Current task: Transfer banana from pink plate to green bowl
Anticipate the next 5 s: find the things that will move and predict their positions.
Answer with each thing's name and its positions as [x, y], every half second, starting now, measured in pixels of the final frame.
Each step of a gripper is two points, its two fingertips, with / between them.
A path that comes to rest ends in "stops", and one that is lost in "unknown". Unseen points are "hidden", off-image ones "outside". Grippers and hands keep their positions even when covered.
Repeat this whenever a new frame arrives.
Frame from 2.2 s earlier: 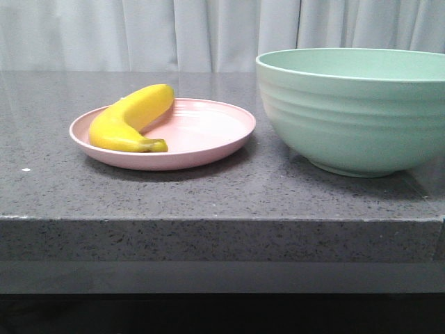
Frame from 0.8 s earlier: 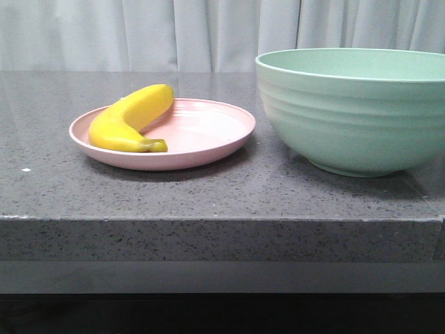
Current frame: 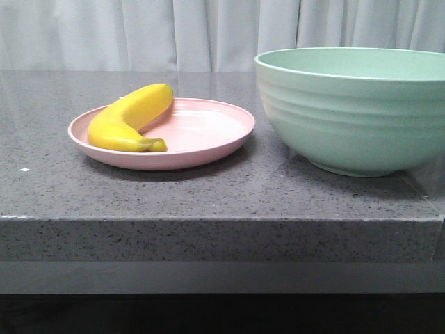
yellow banana: [130, 118] [130, 118] [130, 118] [130, 118] [130, 119] hidden hidden hidden hidden hidden [337, 61]
robot's left gripper: outside outside outside/[3, 0] [89, 110]/[136, 111] [95, 140]/[141, 142] [122, 113]/[143, 113] outside outside outside outside outside

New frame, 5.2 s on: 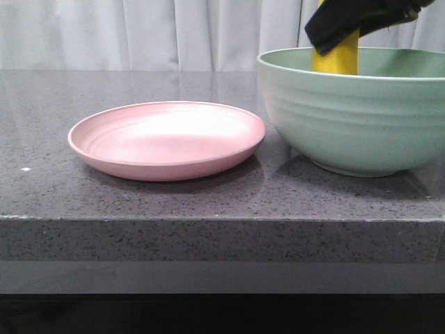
yellow banana: [337, 61] [323, 76] [327, 82] stops
robot's right gripper: [326, 9]/[347, 13] [325, 5]/[353, 13] outside outside outside outside outside outside outside outside outside

